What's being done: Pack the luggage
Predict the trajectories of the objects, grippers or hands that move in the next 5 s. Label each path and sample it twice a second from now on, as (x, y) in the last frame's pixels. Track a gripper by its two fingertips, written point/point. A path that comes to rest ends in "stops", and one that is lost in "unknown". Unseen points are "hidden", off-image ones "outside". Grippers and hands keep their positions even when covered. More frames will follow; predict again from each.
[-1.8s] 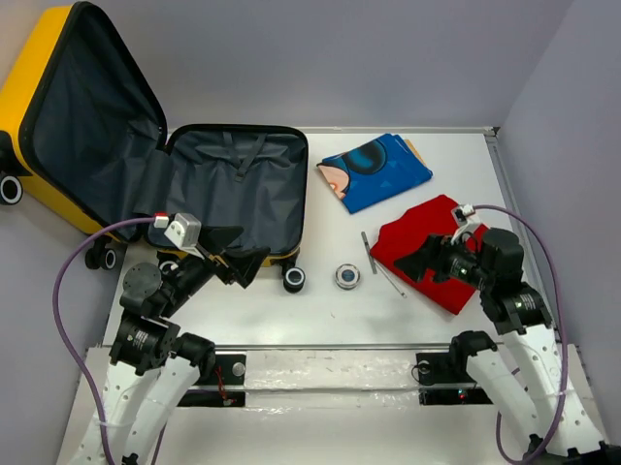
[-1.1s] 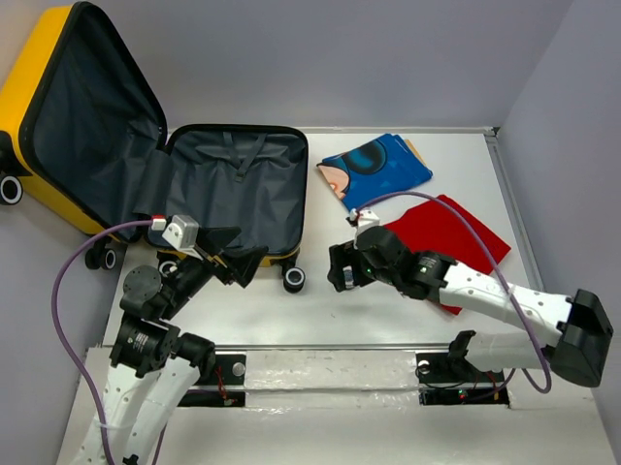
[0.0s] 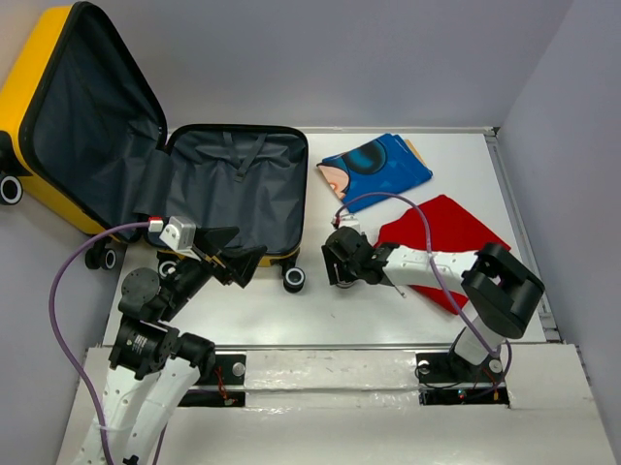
small round silver tin: (346, 276) (347, 272) hidden hidden (227, 223) stops
grey cosmetic pencil: (369, 252) hidden hidden (369, 252) (369, 252) (369, 252) (369, 252) (331, 245) (284, 237) (251, 229) (244, 223)
robot's left gripper: (240, 227)/(266, 244) (239, 227)/(265, 244) (225, 227)/(254, 239) (221, 228)/(250, 237) (222, 229)/(251, 238) (227, 229)/(256, 239) stops
robot's right gripper: (332, 273)/(354, 267) (334, 267)/(356, 261) (269, 192)/(291, 183) (229, 207)/(253, 196) (323, 219)/(323, 219) (370, 278)/(377, 277) (370, 269)/(377, 269) (368, 263)/(368, 263) (315, 222)/(316, 222) (336, 238)/(344, 237) (386, 275)/(400, 277)

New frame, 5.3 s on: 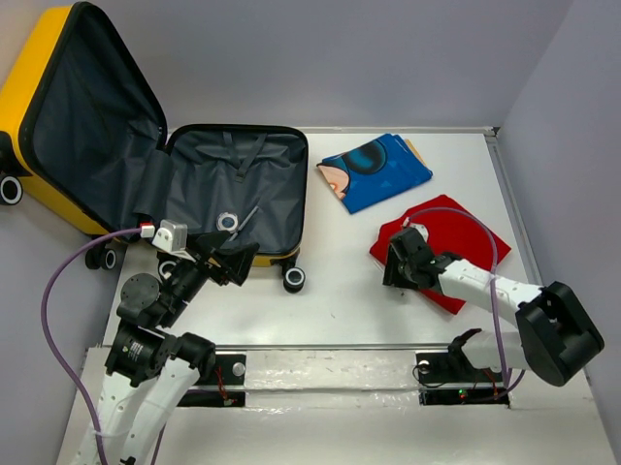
thin white makeup brush: (389, 278) (375, 278) (360, 283) (309, 262) (252, 236) (241, 231) stops
folded red cloth: (441, 252) (441, 252) (441, 252) (441, 252) (441, 252) (441, 252) (441, 252) (439, 251) (434, 249) (428, 247) (424, 245)
robot's left gripper: (230, 231)/(258, 242) (231, 231)/(259, 243) (230, 232)/(258, 244) (218, 231)/(246, 237) (230, 231)/(258, 237) (343, 236)/(363, 246) (358, 254)/(387, 262) (362, 254)/(389, 260) (362, 249)/(387, 252) (364, 247)/(384, 248) (364, 247)/(375, 247)
robot's right gripper: (385, 278)/(400, 280) (370, 279)/(373, 279) (358, 277)/(358, 277) (264, 204)/(273, 202) (386, 204)/(408, 213) (492, 227)/(510, 255) (482, 247)/(497, 274) (474, 232)/(486, 255) (466, 230)/(475, 252) (462, 232)/(468, 249) (461, 233)/(465, 246)

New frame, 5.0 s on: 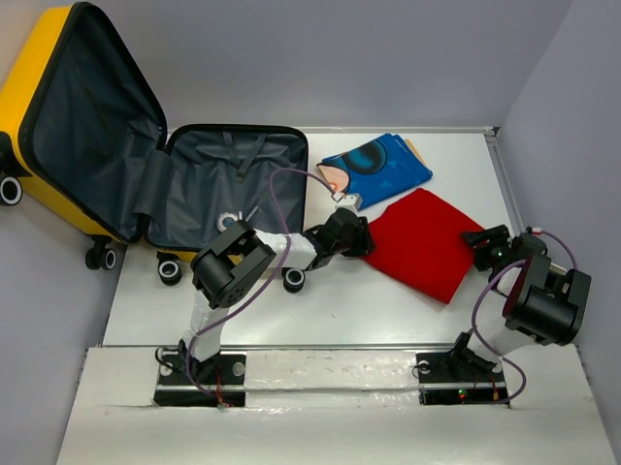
folded red cloth: (424, 245) (424, 245) (421, 244) (419, 248) (401, 227) (305, 169) (218, 191) stops
folded blue cartoon-print cloth: (375, 171) (375, 171) (375, 171) (375, 171) (375, 171) (375, 171) (375, 172) (376, 177) (377, 182) (383, 191) (400, 209)
robot's left gripper: (364, 247)/(375, 247) (363, 246)/(383, 246) (366, 246)/(371, 247) (363, 252)/(365, 252) (361, 239)/(363, 239) (242, 175)/(244, 175) (166, 209)/(192, 188) (228, 197)/(258, 188) (298, 210)/(326, 211) (334, 203)/(362, 205) (347, 219)/(375, 222)
robot's right gripper: (461, 233)/(465, 246) (459, 241)/(460, 244) (456, 240)/(457, 243) (455, 235)/(456, 238) (449, 213)/(451, 215) (320, 133)/(323, 135) (282, 167)/(305, 170) (364, 189)/(385, 193) (375, 191)/(384, 195) (407, 223)/(407, 223) (439, 217)/(458, 234)

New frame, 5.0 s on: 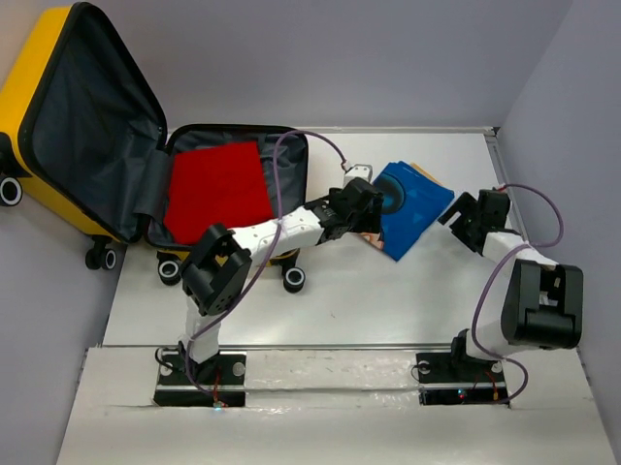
yellow Pikachu suitcase: (144, 153) (144, 153) (144, 153) (144, 153) (144, 153) (144, 153) (144, 153) (144, 153) (144, 153) (147, 151) (194, 158)
folded blue cartoon-print cloth: (400, 209) (399, 209) (399, 209) (399, 209) (396, 209) (349, 170) (255, 196) stops
robot's left gripper: (348, 219)/(376, 223) (337, 206)/(364, 209) (344, 214)/(366, 217) (357, 211)/(361, 212) (358, 210)/(358, 210) (310, 156)/(310, 156) (177, 198)/(206, 181) (116, 205)/(147, 181) (70, 226)/(93, 204) (72, 199)/(72, 199) (159, 193)/(159, 193)
robot's right gripper: (438, 218)/(457, 235) (431, 200)/(447, 217) (431, 197)/(443, 210) (434, 204)/(436, 206) (434, 197)/(434, 197) (382, 148)/(382, 148) (280, 151)/(298, 156) (319, 163)/(324, 163) (335, 220)/(347, 216) (312, 217)/(327, 216) (296, 201)/(307, 202)

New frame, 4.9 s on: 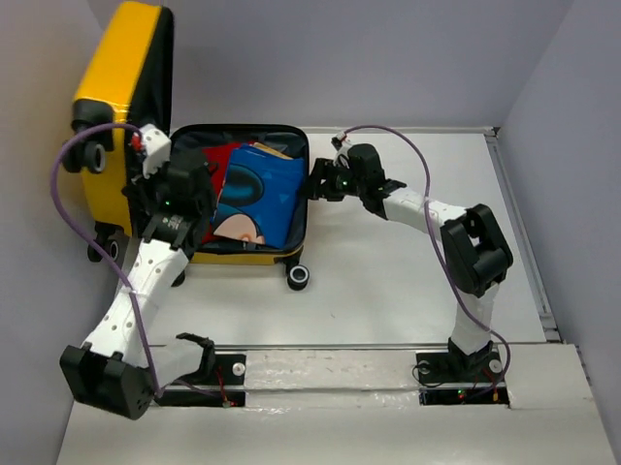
yellow Pikachu suitcase: (178, 155) (224, 170) (255, 189) (291, 198) (292, 197) (294, 196) (293, 195) (293, 194) (293, 194) (293, 194) (299, 197)
robot's left gripper: (125, 189)/(126, 188) (241, 191)/(282, 199) (223, 166)/(265, 164) (163, 189)/(193, 170) (176, 223)/(197, 203) (207, 239)/(214, 232) (247, 261)/(255, 258) (183, 182)/(216, 165) (191, 131)/(214, 118) (196, 143)/(216, 132) (204, 189)/(220, 174)
robot's right gripper: (297, 193)/(311, 194) (299, 202)/(307, 204) (337, 205)/(339, 206) (388, 185)/(400, 187) (391, 185)/(401, 188) (376, 195)/(378, 195) (351, 153)/(357, 154) (381, 127)/(395, 132) (393, 219)/(393, 219) (375, 230)/(375, 230) (373, 215)/(373, 215)

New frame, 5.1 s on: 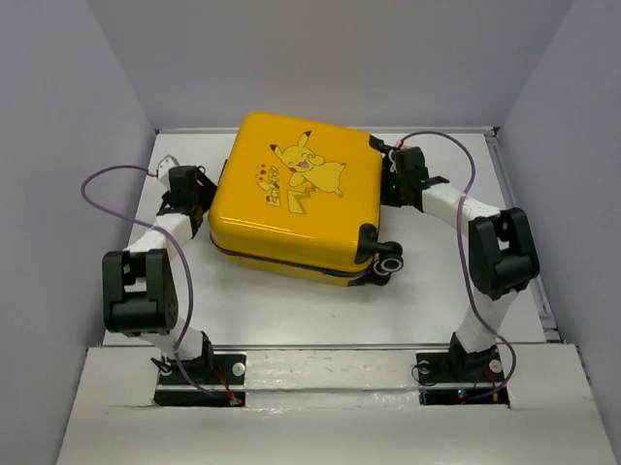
yellow Pikachu suitcase: (302, 199) (312, 196) (318, 196) (320, 196) (320, 196) (320, 195) (322, 192) (325, 188) stops
robot's left gripper: (203, 207)/(219, 192) (240, 260)/(261, 250) (252, 258)/(275, 251) (276, 258)/(296, 258) (300, 275)/(318, 282) (321, 272)/(340, 280) (332, 261)/(353, 269) (336, 260)/(360, 266) (200, 152)/(231, 138) (220, 156)/(243, 143) (222, 136)/(244, 123)
robot's right gripper: (374, 200)/(374, 200) (350, 125)/(363, 126) (356, 137)/(357, 136) (370, 268)/(376, 265) (359, 273)/(364, 269) (355, 269)/(357, 267) (346, 285)/(346, 285) (319, 286)/(319, 286) (319, 305)/(319, 305) (386, 243)/(397, 246) (433, 210)/(433, 210)

